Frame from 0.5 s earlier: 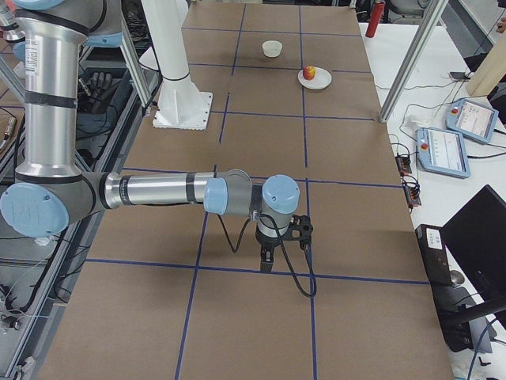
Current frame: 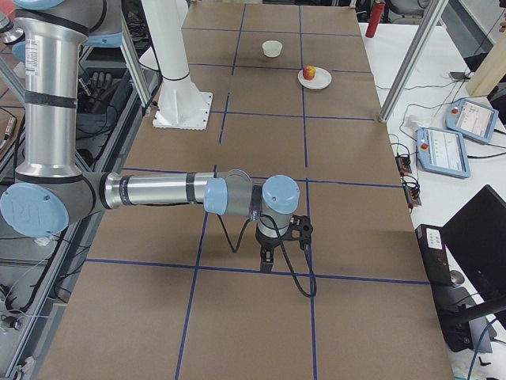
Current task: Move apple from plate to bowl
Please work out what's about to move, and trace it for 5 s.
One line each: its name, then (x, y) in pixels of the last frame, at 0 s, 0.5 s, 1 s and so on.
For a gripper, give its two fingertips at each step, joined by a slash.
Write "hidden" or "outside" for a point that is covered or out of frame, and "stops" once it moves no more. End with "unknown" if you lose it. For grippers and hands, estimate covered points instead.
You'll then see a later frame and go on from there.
red and yellow apple: (309, 73) (309, 73) (309, 73) (309, 73) (309, 73) (310, 72) (311, 68) (313, 65) (304, 46) (290, 32) (277, 32)
right gripper: outside outside (305, 24)/(305, 19) (309, 41)/(309, 36) (313, 59)/(313, 54) (315, 70)/(315, 64) (315, 68)/(315, 63) (314, 67)/(314, 61) (304, 49)/(304, 44) (288, 35)/(289, 31) (275, 35)/(276, 30)

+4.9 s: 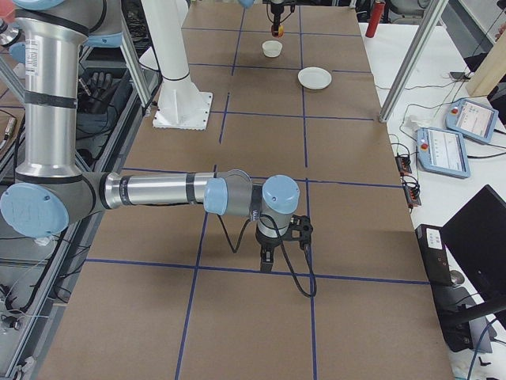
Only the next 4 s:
red and yellow apple: (277, 31) (275, 36) (273, 41) (271, 46) stops
right gripper: (275, 34)/(276, 29) (274, 39)/(274, 34) (272, 43)/(273, 38) (271, 47)/(271, 43) outside outside outside outside outside

